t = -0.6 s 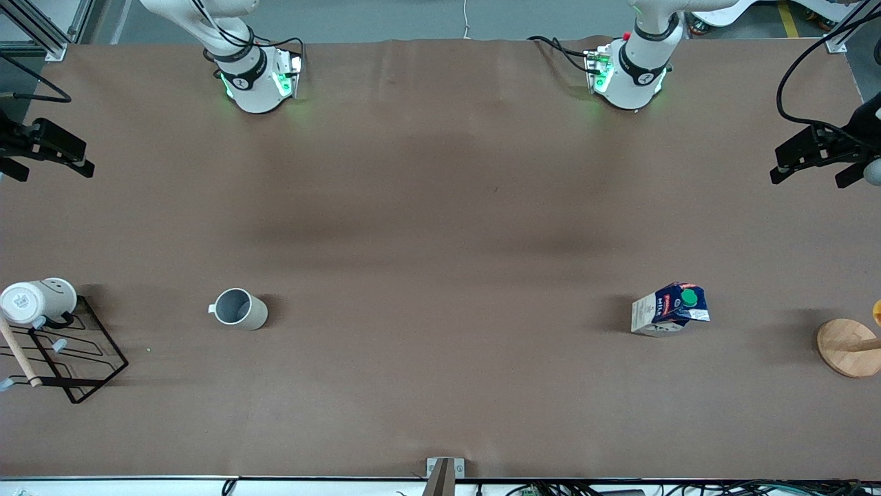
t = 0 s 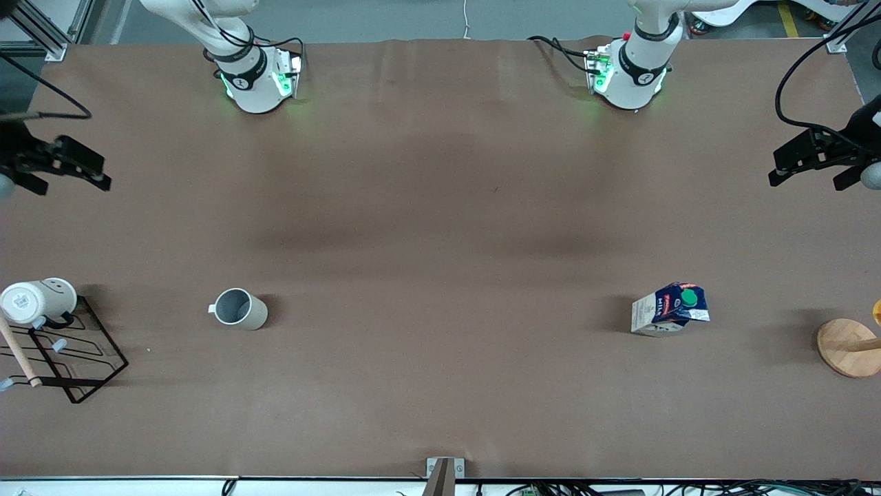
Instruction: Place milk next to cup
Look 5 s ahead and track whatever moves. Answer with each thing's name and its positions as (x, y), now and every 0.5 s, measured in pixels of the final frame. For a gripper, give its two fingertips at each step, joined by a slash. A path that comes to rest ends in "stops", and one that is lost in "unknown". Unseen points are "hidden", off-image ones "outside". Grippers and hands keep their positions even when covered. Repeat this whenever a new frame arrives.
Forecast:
grey mug: (240, 309) (240, 309) (240, 309) (240, 309) (240, 309) (243, 310) (268, 301) (360, 276) (417, 268) (431, 271) (432, 270)
blue and white milk carton: (669, 309) (669, 309) (669, 309) (669, 309) (669, 309) (669, 309) (669, 309) (669, 309) (669, 309) (672, 310) (641, 301)
robot's left gripper: (772, 182)/(833, 186) (773, 185)/(833, 188) (767, 194)/(825, 195) (768, 195)/(826, 195) (762, 200)/(820, 200) (757, 206)/(815, 206) (721, 278)/(771, 279) (683, 307)/(728, 309) (666, 307)/(706, 309) (673, 309)/(692, 310) (670, 317)/(687, 318)
robot's right gripper: (48, 190)/(107, 185) (172, 261)/(218, 257) (221, 303)/(261, 299) (228, 306)/(266, 303) (243, 304)/(271, 303) (255, 310)/(257, 310) (275, 303)/(276, 303) (382, 265)/(384, 265) (432, 267)/(433, 267) (444, 269)/(446, 269) (434, 269)/(458, 269)

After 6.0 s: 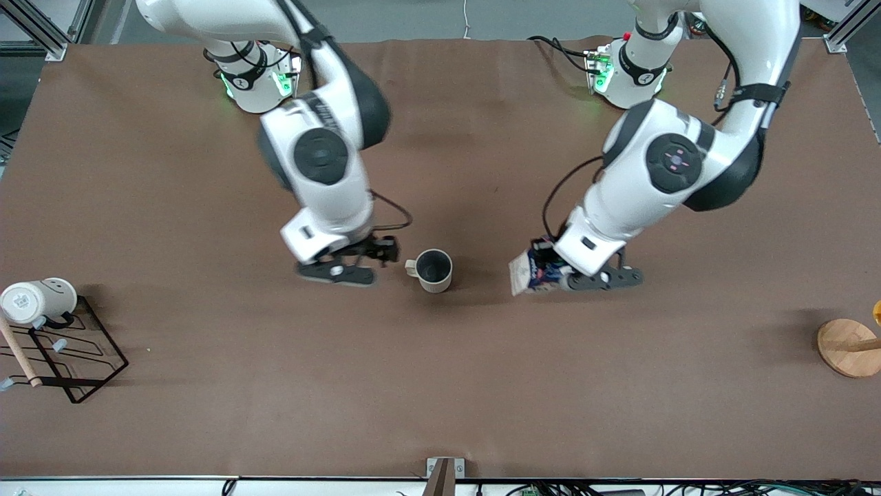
blue and white milk carton: (540, 271) (505, 254) (470, 236) (435, 218) (440, 227) stops
robot's left gripper: (539, 264)/(556, 263) (470, 213)/(488, 211) (435, 194)/(451, 194) (424, 204)/(440, 204) (429, 217)/(445, 217) (425, 218)/(443, 218) (413, 217)/(452, 214) (502, 242)/(548, 227) (616, 262)/(660, 240) (730, 209)/(788, 204) (770, 166)/(831, 169)
robot's right gripper: (338, 257)/(382, 263) (211, 261)/(259, 263) (131, 247)/(181, 245) (73, 221)/(124, 214) (60, 181)/(112, 175) (58, 169)/(109, 170) (39, 150)/(93, 152) (28, 146)/(85, 147) stops

